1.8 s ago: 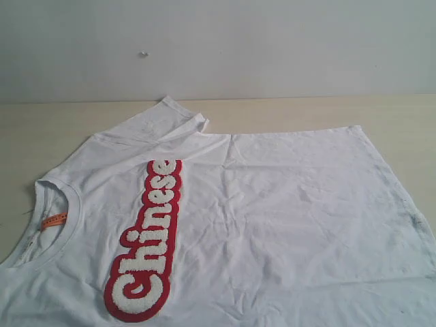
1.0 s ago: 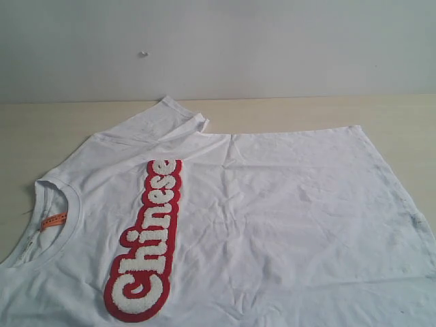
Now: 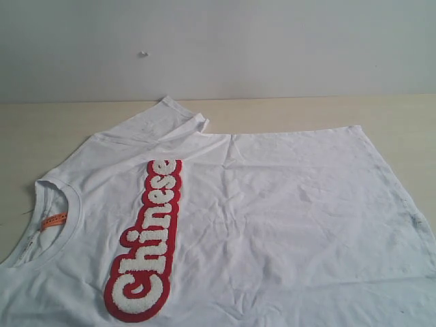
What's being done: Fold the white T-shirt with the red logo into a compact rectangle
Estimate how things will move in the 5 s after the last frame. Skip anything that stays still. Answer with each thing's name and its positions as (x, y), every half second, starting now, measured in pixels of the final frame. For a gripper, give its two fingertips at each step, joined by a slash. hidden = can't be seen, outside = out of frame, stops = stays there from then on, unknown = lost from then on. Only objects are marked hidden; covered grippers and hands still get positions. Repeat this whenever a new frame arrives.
robot's left gripper: outside (58, 122)/(59, 122) (28, 189)/(20, 220) (36, 160)/(23, 221) (41, 175)/(19, 236) (37, 189)/(19, 246) (38, 197)/(13, 253) (47, 199)/(22, 255) (53, 211)/(27, 266) (50, 197)/(23, 253) (50, 205)/(20, 260)
robot's right gripper: outside (403, 103)/(404, 103) (389, 192)/(405, 163) (386, 182)/(403, 149) (406, 216)/(398, 177) (388, 233)/(378, 178) (405, 239)/(380, 184) (399, 226)/(384, 172) (397, 236)/(380, 183) (397, 237)/(379, 184) (400, 244)/(380, 192)

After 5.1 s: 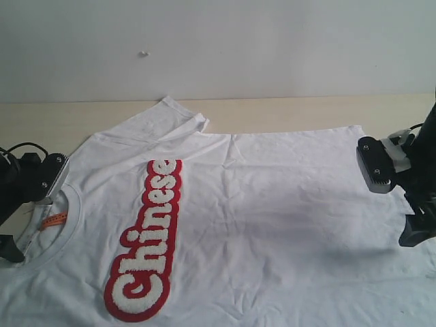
robot's right gripper: (401, 245)/(380, 192) (428, 244)/(404, 191) (424, 247)/(403, 196) (418, 226)/(400, 173) (413, 239)/(394, 187) (422, 246)/(399, 194) stops

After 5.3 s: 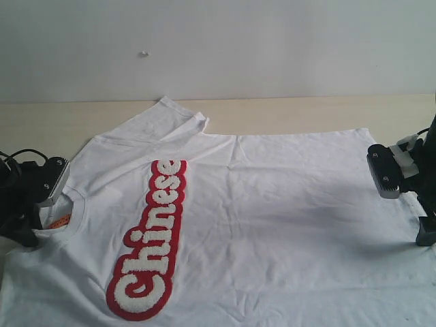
white T-shirt with red logo: (220, 230) (220, 230) (221, 229) (222, 227) (216, 225) (207, 214) (183, 169) (174, 127) (170, 103) (168, 113) (176, 129)
robot's left gripper: (40, 238)/(34, 250) (38, 240)/(36, 244) (38, 240)/(36, 243) (39, 237)/(38, 241) (41, 234)/(39, 237) (5, 192)/(4, 196) outside outside outside outside outside
robot's right gripper: (422, 248)/(400, 196) (420, 249)/(404, 199) (421, 239)/(414, 217) (418, 224)/(417, 221) (414, 217)/(413, 214) (393, 159)/(393, 156) (410, 89)/(411, 84) outside outside outside outside

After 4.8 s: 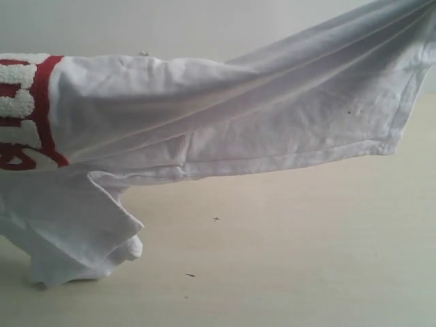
white T-shirt with red logo: (174, 128) (178, 129) (194, 215) (180, 199) (165, 183) (157, 174) (156, 172) (153, 159) (152, 157) (151, 156) (146, 147)
robot's left gripper: outside outside outside (2, 119)/(3, 122) outside/(24, 126) outside/(21, 130) outside/(26, 116) outside/(27, 80) outside/(9, 100) outside/(26, 73) outside/(3, 59)
robot's right gripper: outside outside (416, 103)/(420, 100) (339, 105)/(342, 102) (318, 101)/(338, 88) (335, 98)/(344, 96) (326, 157)/(326, 156) (329, 157)/(329, 156) (329, 158)/(330, 158) (332, 159)/(332, 159) (333, 159)/(333, 159)

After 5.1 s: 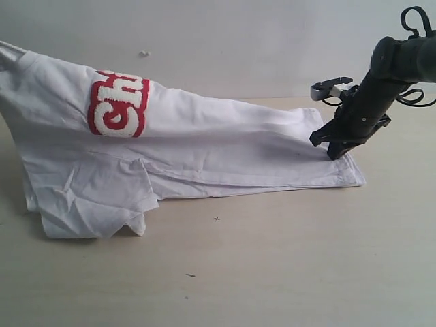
white T-shirt with red logo: (144, 145) (174, 171) (175, 171) (174, 179) (172, 192) stops
robot's left gripper: outside outside (92, 184)/(108, 201) (78, 230)/(78, 231) (59, 241)/(59, 241) (64, 215)/(71, 224) (28, 187)/(48, 202) (46, 148)/(66, 162) (34, 121)/(56, 135) (94, 204)/(107, 218) (86, 223)/(99, 260)

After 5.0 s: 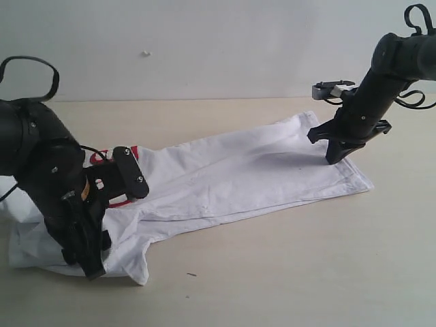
robot's left gripper: (86, 223)/(99, 260) (94, 222)/(95, 225) (96, 175)/(97, 179) (77, 116)/(97, 145) (86, 166)/(95, 202) (65, 121)/(82, 152) (77, 104)/(91, 113) (109, 173)/(110, 173) (159, 170)/(159, 170) (146, 141)/(146, 142) (115, 155)/(116, 155)

